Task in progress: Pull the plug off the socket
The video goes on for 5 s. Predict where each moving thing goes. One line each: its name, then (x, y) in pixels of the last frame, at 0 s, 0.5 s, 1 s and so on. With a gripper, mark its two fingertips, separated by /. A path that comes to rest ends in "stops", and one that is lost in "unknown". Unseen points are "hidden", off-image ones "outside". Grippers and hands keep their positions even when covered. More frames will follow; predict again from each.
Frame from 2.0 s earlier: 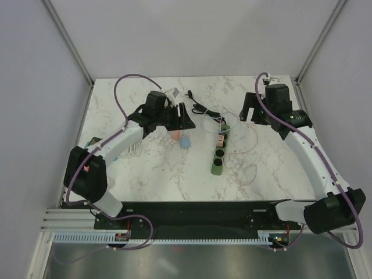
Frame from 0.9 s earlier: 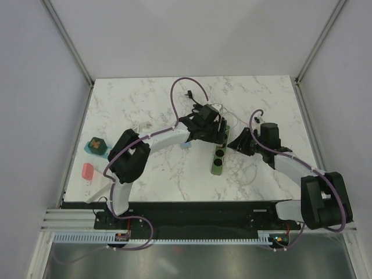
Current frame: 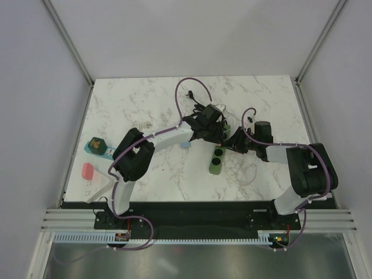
green power strip: (220, 149) (218, 149) (216, 148) (214, 148) (212, 149) (212, 149) (213, 150) (215, 151) stops
pinkish-brown charger plug: (220, 141) hidden hidden hidden (217, 138) (216, 136) (202, 132) (184, 126) hidden hidden hidden
robot's left gripper: (217, 141)/(222, 142) (216, 140)/(221, 141) (215, 139)/(220, 140) (212, 139)/(217, 140) (208, 138)/(213, 138) (217, 132)/(221, 133) (186, 121)/(191, 120) (176, 119)/(181, 119) (170, 121)/(183, 121) (190, 131)/(200, 132) (205, 147)/(217, 150)
robot's right gripper: (223, 144)/(227, 147) (221, 144)/(224, 146) (219, 145)/(222, 146) (218, 145)/(221, 146) (215, 145)/(218, 146) (216, 144)/(219, 146) (219, 147)/(224, 148) (223, 149)/(229, 151) (225, 151)/(232, 152) (225, 153)/(233, 154) (226, 154)/(234, 155)

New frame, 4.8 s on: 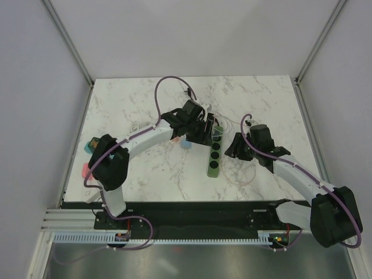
dark grey charger plug: (217, 133) hidden hidden hidden hidden hidden (215, 135) (213, 136) (211, 136) (211, 133) (219, 119)
light blue charger plug: (185, 143) (185, 143) (186, 143) (187, 143) (187, 143) (188, 143) (188, 142) (189, 143) (189, 143) (191, 140) (204, 127)
robot's left gripper: (202, 142)/(212, 145) (207, 146)/(218, 150) (211, 134)/(224, 138) (211, 133)/(221, 135) (213, 134)/(220, 136) (212, 134)/(218, 135) (212, 134)/(218, 135) (211, 135)/(216, 135) (209, 135)/(214, 136) (208, 128)/(213, 128) (219, 114)/(224, 114)
robot's right gripper: (225, 153)/(234, 154) (226, 154)/(234, 155) (225, 154)/(234, 156) (226, 155)/(235, 157) (224, 157)/(232, 159) (217, 149)/(226, 152) (214, 150)/(223, 153) (215, 151)/(216, 152) (212, 153)/(214, 155) stops

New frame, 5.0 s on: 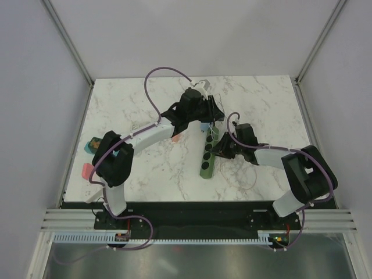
green power strip: (209, 153) (204, 171) (208, 172) (218, 166) (233, 155) (239, 148) (241, 147) stops
dark grey charger plug: (220, 118) (213, 102) (193, 97) (180, 92) (176, 98) (177, 105) stops
light blue charger plug: (205, 126) (187, 134) (183, 127) (183, 125) stops
robot's left gripper: (218, 115)/(223, 114) (212, 100)/(217, 99) (190, 97)/(195, 96) (180, 94)/(184, 92) (172, 94)/(177, 91) (172, 106)/(180, 103) (166, 101)/(181, 94) (144, 128)/(161, 121) (127, 122)/(146, 117) (134, 122)/(152, 118) (126, 129)/(145, 125)
robot's right gripper: (211, 152)/(214, 154) (205, 170)/(209, 170) (210, 170)/(213, 171) (217, 166)/(220, 167) (233, 157)/(236, 159) (240, 144)/(243, 146) (239, 148)/(256, 155) (222, 149)/(240, 149) (165, 158)/(181, 153) (135, 150)/(150, 146) (128, 148)/(139, 145)

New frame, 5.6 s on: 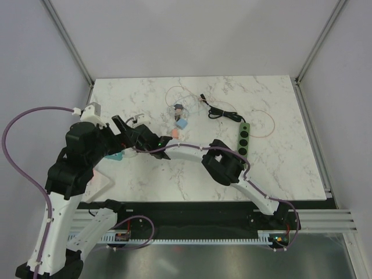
teal power strip: (106, 153) (120, 150) (135, 146) stops
coiled white cord: (137, 141) hidden hidden hidden (159, 122) stops
robot's left gripper: (119, 138)/(138, 131) (115, 141)/(135, 132) (112, 141)/(113, 141) (115, 146)/(115, 146) (117, 149)/(117, 149) (118, 150)/(118, 150) (119, 149)/(119, 149) (122, 147)/(122, 147) (125, 146)/(125, 146) stops
robot's right gripper: (138, 143)/(138, 143) (161, 128)/(161, 128) (156, 135)/(170, 127) (134, 129)/(150, 121) (128, 143)/(145, 136) (123, 142)/(141, 135) (125, 145)/(139, 139) (126, 144)/(138, 138) (126, 144)/(138, 139) (126, 143)/(138, 138) (122, 135)/(135, 129)

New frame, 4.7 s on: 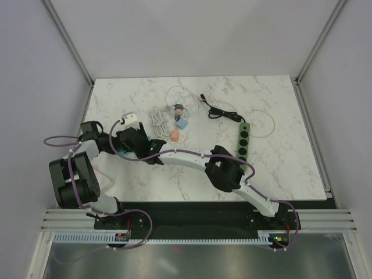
dark green cube adapter: hidden hidden (196, 131) (195, 140) (192, 136) stops
robot's left gripper: (126, 145)/(126, 145) (126, 147)/(126, 147) (129, 148)/(129, 148) (131, 146)/(131, 146) (132, 145)/(132, 145) (112, 147)/(117, 140) (89, 164)/(101, 147) (76, 151)/(89, 132) (90, 145)/(104, 128) (97, 144)/(113, 128) (98, 143)/(116, 128)
robot's right gripper: (124, 141)/(137, 135) (138, 131)/(151, 125) (190, 130)/(202, 128) (188, 140)/(200, 136) (186, 136)/(202, 129) (188, 134)/(205, 127) (180, 150)/(194, 141) (128, 166)/(140, 158) (111, 180)/(125, 179) (103, 181)/(115, 181) (105, 181)/(111, 181)

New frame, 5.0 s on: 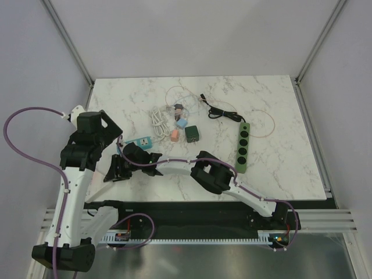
white triangular socket: (96, 184) (108, 175) (123, 165) (129, 161) (131, 161) (132, 161) (132, 162) (132, 161) (131, 161) (130, 159) (126, 158)
robot's left gripper: (99, 143)/(116, 128) (98, 143)/(116, 129) (108, 151)/(123, 141) (112, 155)/(125, 147) (113, 158)/(126, 152) (120, 154)/(125, 152) (121, 154)/(124, 153) (121, 153)/(123, 152) (120, 153)/(123, 152) (119, 152)/(121, 150) (117, 150)/(119, 149)
robot's right gripper: (105, 181)/(111, 181) (110, 180)/(114, 180) (134, 160)/(138, 160) (140, 155)/(144, 155) (143, 156)/(146, 156) (143, 156)/(146, 156) (143, 154)/(153, 154) (140, 159)/(147, 160) (138, 162)/(145, 164) (135, 157)/(140, 158) (133, 156)/(137, 157)

